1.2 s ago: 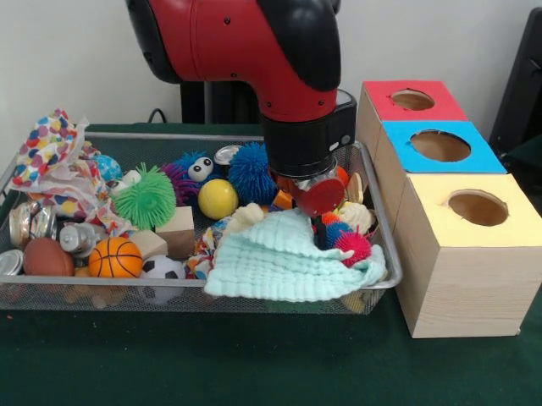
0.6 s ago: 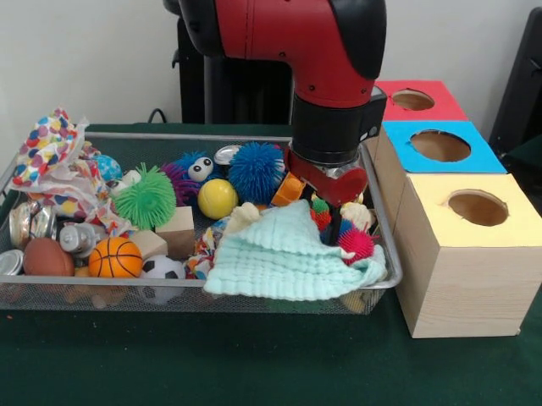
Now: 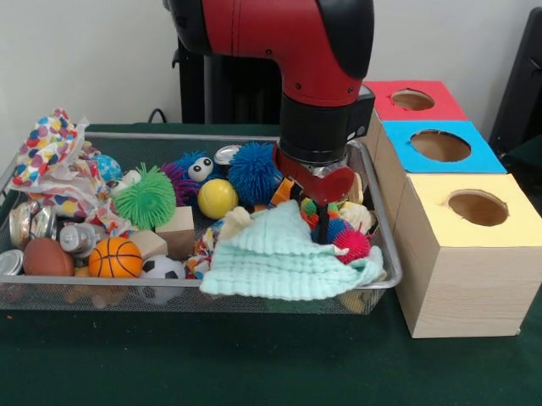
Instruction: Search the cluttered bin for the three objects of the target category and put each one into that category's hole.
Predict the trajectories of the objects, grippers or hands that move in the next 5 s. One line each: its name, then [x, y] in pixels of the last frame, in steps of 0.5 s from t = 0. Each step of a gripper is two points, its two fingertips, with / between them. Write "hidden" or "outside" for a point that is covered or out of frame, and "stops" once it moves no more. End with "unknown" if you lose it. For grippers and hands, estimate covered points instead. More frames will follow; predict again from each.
orange toy brick: [290, 185] [290, 188] [293, 183] [296, 178] stops
cream cloth: [235, 232] [230, 239] [229, 241] [229, 239] [229, 238] [229, 238] [229, 238] [230, 242] [233, 249] [232, 249] [227, 248]
gripper: [312, 241]/[293, 225] [301, 236]/[282, 220] [293, 227]/[275, 210] [292, 200]/[275, 182] [286, 163]/[270, 143] [265, 168]/[250, 148] [254, 198]/[237, 179] [254, 225]/[238, 208] [248, 253]/[231, 237] [239, 266]/[222, 251] [209, 258]/[196, 240]

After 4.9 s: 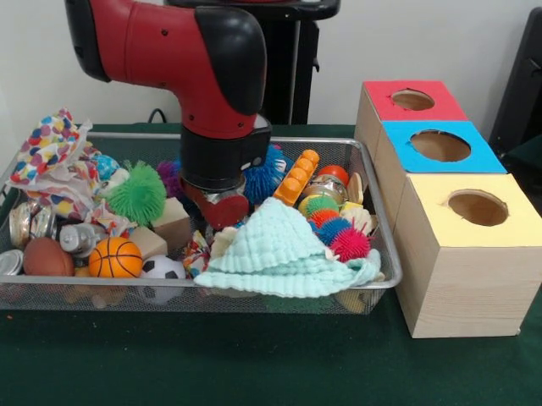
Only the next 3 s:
small dark orange basketball: hidden hidden [232, 230] [246, 222] [246, 224] [246, 224] [240, 226]
gripper: [214, 262]/[200, 244] [202, 245]/[191, 225] [211, 234]/[201, 214] [243, 205]/[233, 184] [285, 195]/[273, 174] [306, 191]/[292, 171] [324, 200]/[304, 183]

